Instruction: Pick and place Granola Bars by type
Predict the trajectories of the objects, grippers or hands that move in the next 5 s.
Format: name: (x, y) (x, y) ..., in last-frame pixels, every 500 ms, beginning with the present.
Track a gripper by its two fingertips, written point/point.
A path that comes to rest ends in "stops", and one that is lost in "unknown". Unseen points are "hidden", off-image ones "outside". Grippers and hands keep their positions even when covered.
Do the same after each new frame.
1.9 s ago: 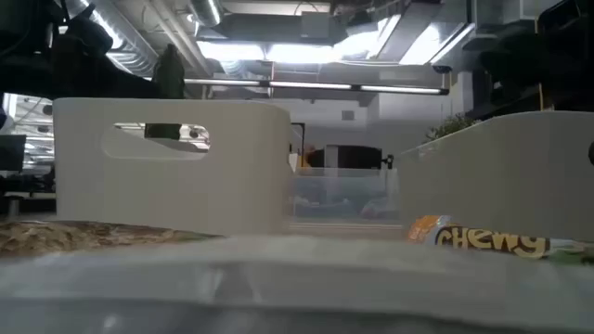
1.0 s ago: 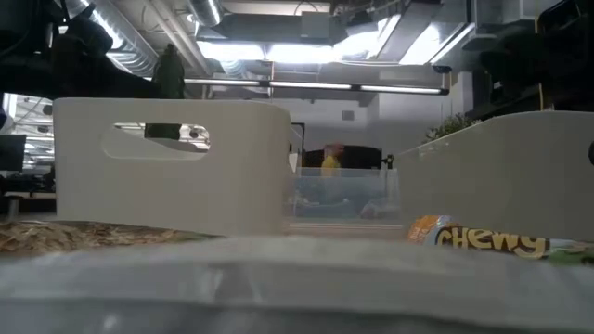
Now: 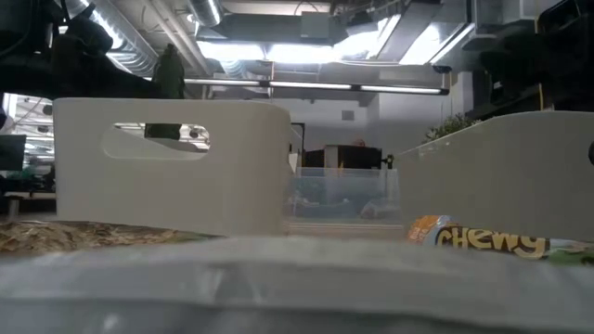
white plastic bin with handles: (505, 180) (505, 180) (505, 180) (505, 180) (505, 180) (505, 180) (505, 180) (505, 180) (507, 177) (510, 173) (519, 176)
robot's right gripper: (499, 46)/(478, 59) (498, 46)/(478, 59) (482, 56)/(467, 67) (482, 54)/(467, 69) (479, 46)/(466, 64) (517, 4)/(504, 28) (545, 47)/(549, 53) outside outside outside outside

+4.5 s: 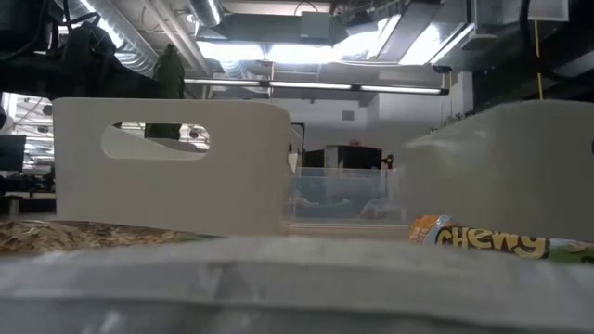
white plastic bin with handles: (510, 173) (519, 176) (529, 178) (538, 180) stops
blue and red granola bar: hidden hidden hidden hidden hidden (548, 87) (539, 124) hidden hidden hidden hidden
robot's left gripper: (168, 101)/(165, 91) (168, 101)/(165, 91) (168, 101)/(165, 91) (168, 104)/(166, 94) (169, 106)/(166, 96) (169, 106)/(167, 96) (169, 106)/(167, 96) (169, 106)/(167, 96) (160, 21)/outside outside outside
robot's right gripper: outside outside outside outside outside (499, 72)/(498, 75) (499, 122)/(501, 128) (498, 110)/(507, 135) (421, 27)/(425, 50) outside outside

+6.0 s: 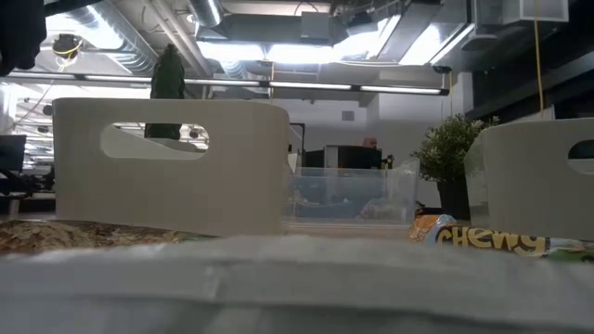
blue and red granola bar: hidden hidden hidden hidden hidden hidden hidden (251, 4) (265, 6) (272, 9) (286, 6)
robot's right gripper: outside outside (418, 8)/(402, 29) (417, 7)/(401, 28) (417, 7)/(401, 28) outside/(390, 21) outside outside outside outside outside

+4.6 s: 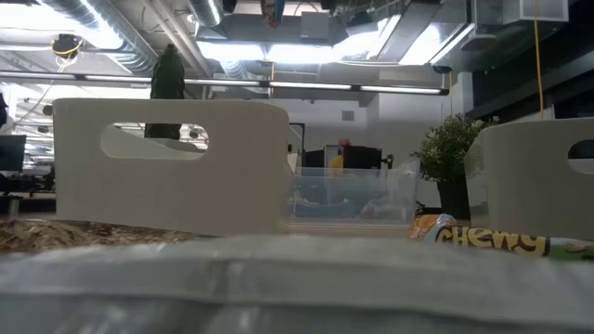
blue and red granola bar: (273, 9) (290, 6) (286, 6) (281, 13) (278, 18) (281, 16) (283, 15) (285, 12) (298, 6) hidden (553, 25)
robot's left gripper: outside outside outside outside outside outside outside outside (244, 35)/(243, 17) (213, 14)/outside (219, 27)/(219, 6)
robot's right gripper: outside outside outside outside outside outside outside outside outside outside (503, 34)/(505, 38)

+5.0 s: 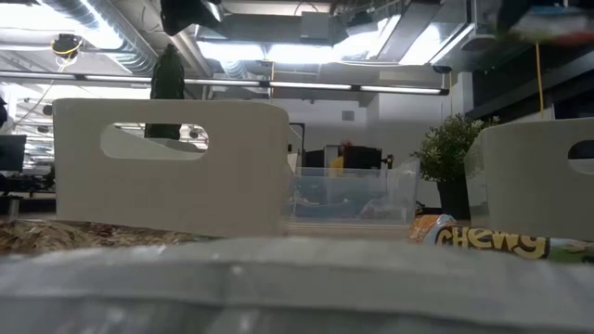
white plastic bin with handles: (538, 180) (538, 180) (538, 180) (534, 184) (529, 188) stops
orange and green Chewy granola bar: (503, 243) (503, 243) (503, 243) (503, 243) (503, 243) (502, 240) (496, 244) (491, 159) hidden hidden hidden
blue and red granola bar: (553, 25) (543, 88) hidden hidden hidden hidden hidden hidden hidden hidden hidden
robot's left gripper: (219, 27)/(219, 6) (220, 32)/(221, 13) (220, 32)/(219, 14) (219, 33)/(219, 14) (207, 40)/(204, 23) (202, 43)/(197, 25) (202, 43)/(196, 25) (202, 43)/(196, 25) (199, 32)/(190, 11) outside outside
robot's right gripper: (503, 34)/(505, 38) (507, 80)/(513, 86) (515, 24)/(516, 68) outside outside outside/(562, 299) outside/(563, 313) outside/(584, 242) outside outside outside

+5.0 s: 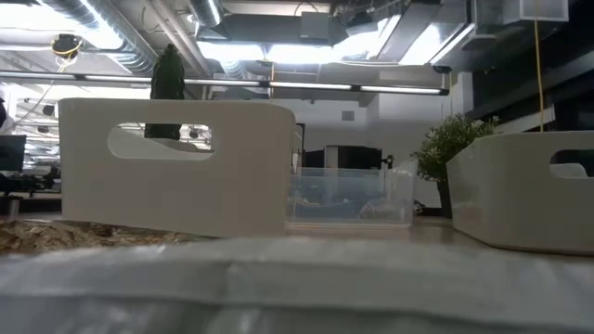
orange and green Chewy granola bar: hidden hidden hidden hidden hidden hidden (212, 36) (221, 50) hidden hidden hidden
robot's left gripper: outside outside outside outside outside outside (231, 23)/(231, 18) (237, 32)/outside outside (31, 58)/outside outside
robot's right gripper: outside outside outside outside outside outside (380, 16)/(375, 28) (383, 9)/(375, 17) (386, 0)/(377, 10) outside outside

